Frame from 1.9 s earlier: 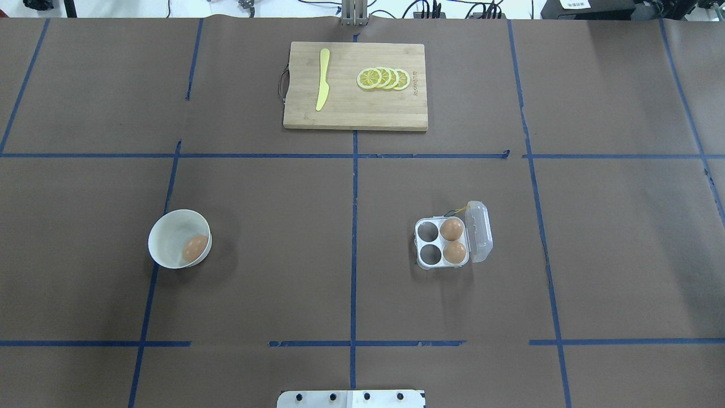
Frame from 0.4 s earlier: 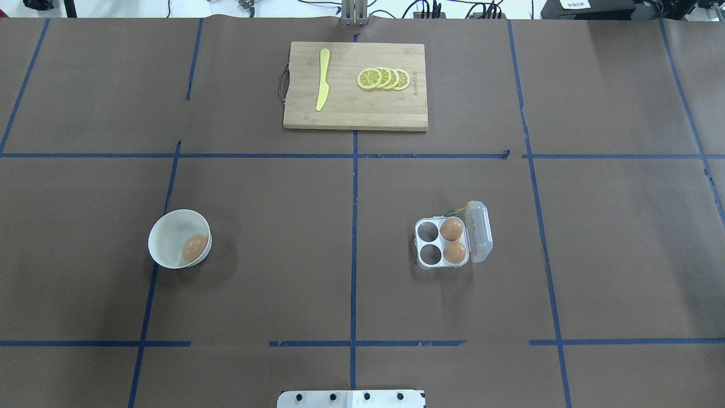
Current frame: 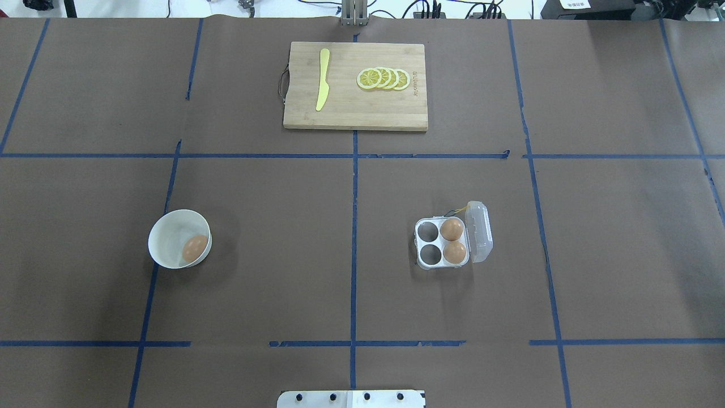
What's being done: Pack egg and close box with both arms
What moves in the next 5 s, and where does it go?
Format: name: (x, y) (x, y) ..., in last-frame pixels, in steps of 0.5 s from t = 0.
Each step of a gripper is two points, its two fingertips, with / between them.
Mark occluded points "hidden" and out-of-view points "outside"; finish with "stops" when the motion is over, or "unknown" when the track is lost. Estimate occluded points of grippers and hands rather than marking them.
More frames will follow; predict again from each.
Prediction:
robot's left gripper: outside outside/(15, 195) (86, 208)/(114, 217) (144, 206)/(171, 215) (163, 217)/(186, 225) (175, 235)/(198, 242) (179, 241)/(203, 248) (182, 245)/(205, 252) (182, 245)/(203, 252) (181, 245)/(201, 252) (179, 240)/(199, 247)

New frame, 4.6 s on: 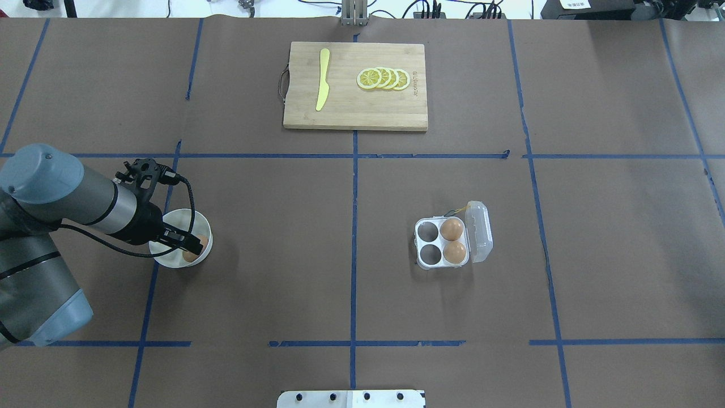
brown egg: (195, 247) (192, 248) (189, 248) (185, 249) (183, 249) (182, 248) (211, 235) (248, 219) (289, 206) (390, 227) (433, 238)
robot's left gripper: (180, 243)/(200, 250) (179, 240)/(199, 248) (178, 242)/(199, 249) (177, 241)/(197, 249) (177, 241)/(197, 248) (178, 241)/(195, 247) (171, 231)/(188, 238) (178, 199)/(197, 203) (282, 203)/(303, 202) (390, 235)/(411, 225) (427, 238)/(447, 227)

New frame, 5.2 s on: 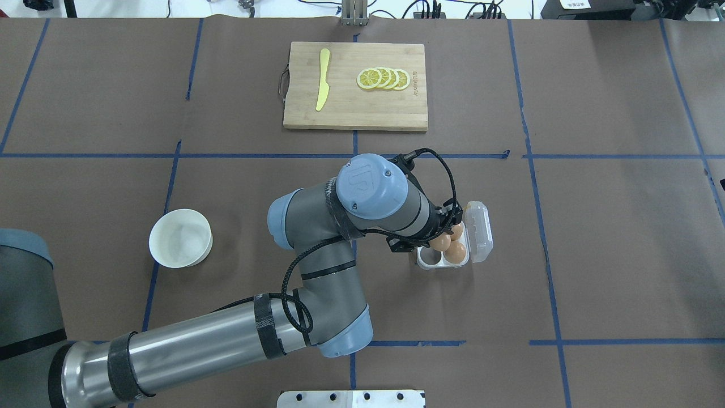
brown egg: (439, 240) (439, 244) (436, 248) (432, 253) stops
robot's left gripper: (428, 242)/(448, 231) (428, 246)/(448, 235) (422, 248)/(444, 236) (412, 247)/(449, 229) (347, 213)/(384, 198) (213, 148)/(250, 146) (90, 107)/(127, 114) (31, 96)/(69, 108) outside outside outside
robot's right gripper: (722, 188)/outside (722, 188)/outside (722, 187)/outside (721, 186)/outside (683, 180)/(719, 180) (573, 175)/(613, 179) (432, 222)/(474, 227) (372, 220)/(419, 230) (440, 136)/(487, 158) (587, 90)/(631, 107) (699, 96)/outside

